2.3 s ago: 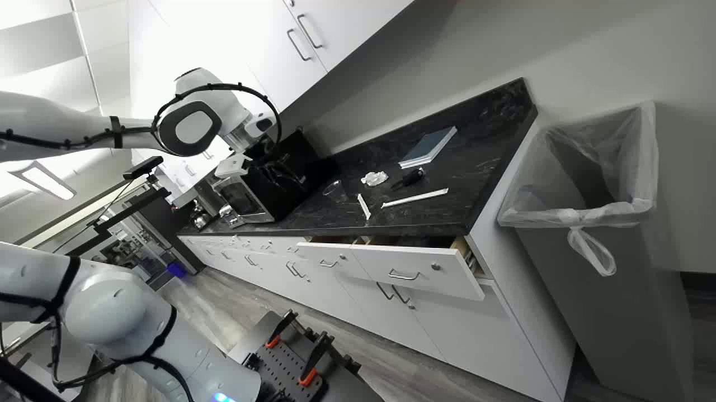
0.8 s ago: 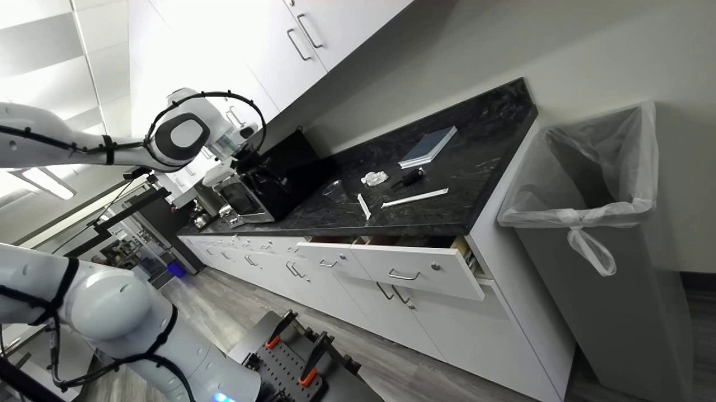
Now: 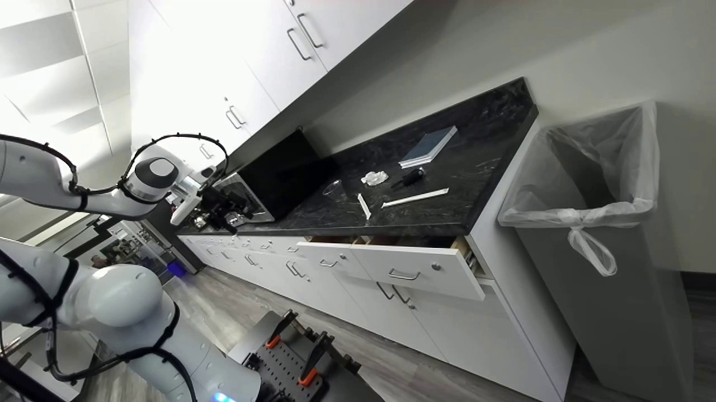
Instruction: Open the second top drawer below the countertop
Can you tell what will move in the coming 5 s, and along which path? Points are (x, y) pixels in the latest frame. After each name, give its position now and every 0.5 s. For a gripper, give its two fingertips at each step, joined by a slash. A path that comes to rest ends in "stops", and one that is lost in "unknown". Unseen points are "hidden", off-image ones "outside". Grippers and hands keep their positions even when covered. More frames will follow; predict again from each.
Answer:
gripper: (252, 218)/(237, 232) (250, 219)/(236, 235) (241, 232)/(234, 254) (265, 247)/(260, 270) (280, 254)/(276, 275) (283, 256)/(280, 277) (294, 261)/(298, 279) (305, 262)/(310, 279) (305, 259)/(312, 275) (314, 257)/(322, 273) (319, 255)/(326, 267)

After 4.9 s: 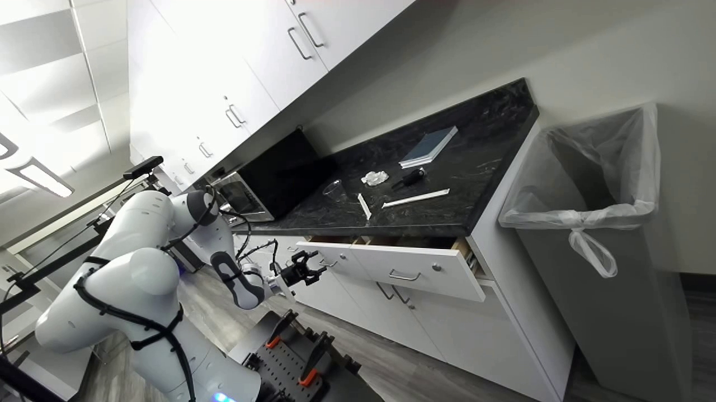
white drawer with wooden interior: (335, 257) (335, 257) (335, 257) (330, 261) (323, 267) (318, 272) (316, 274) (312, 278) stops
gripper: (318, 253)/(326, 268) (322, 259)/(325, 265) (323, 262)/(324, 264) (315, 271)/(316, 272) (305, 282)/(306, 284) (295, 294)/(296, 296) (293, 295)/(295, 297) (281, 309)/(282, 311) (276, 307)/(280, 313) (257, 298)/(264, 315) (253, 282)/(257, 302)

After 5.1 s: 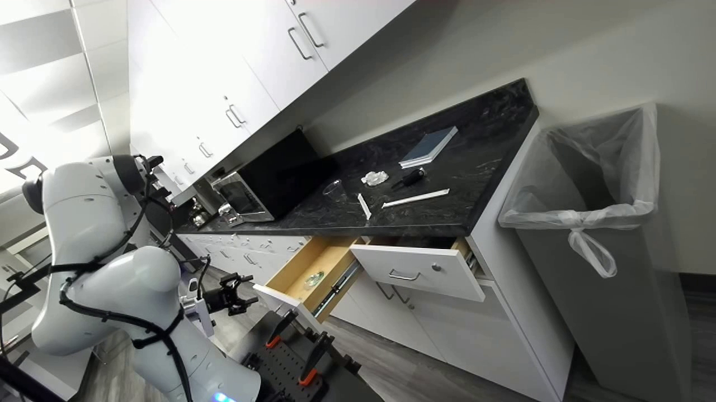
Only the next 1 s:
gripper: (253, 279)/(257, 300) (255, 281)/(258, 300) (268, 263)/(269, 277)

